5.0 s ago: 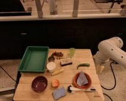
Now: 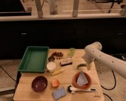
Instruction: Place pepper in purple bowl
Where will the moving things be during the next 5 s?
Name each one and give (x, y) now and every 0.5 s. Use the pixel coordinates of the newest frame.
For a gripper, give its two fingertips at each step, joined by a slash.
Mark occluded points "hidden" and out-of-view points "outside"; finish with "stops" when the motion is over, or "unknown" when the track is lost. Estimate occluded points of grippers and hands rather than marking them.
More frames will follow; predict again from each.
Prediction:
robot's right gripper: (88, 70)/(82, 59) (87, 69)/(81, 59) (87, 70)/(81, 60) (87, 71)/(81, 61) (87, 72)/(81, 61) (88, 72)/(82, 62) (89, 72)/(82, 62) (89, 73)/(82, 63) (89, 73)/(83, 63) (90, 74)/(83, 64) (90, 74)/(83, 65)

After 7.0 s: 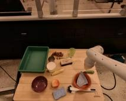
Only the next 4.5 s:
green pepper: (88, 72) (88, 72) (88, 72) (88, 72) (88, 72) (88, 72) (88, 72) (89, 68) (89, 67) (90, 67)
robot's right gripper: (86, 70)/(86, 69) (88, 70)/(85, 67) (91, 75)/(84, 65) (92, 76)/(84, 66) (93, 78)/(85, 68) (90, 76)/(86, 71) (89, 72)/(88, 71) (90, 69)/(90, 68) (91, 67)/(90, 66) (91, 66)/(91, 65)

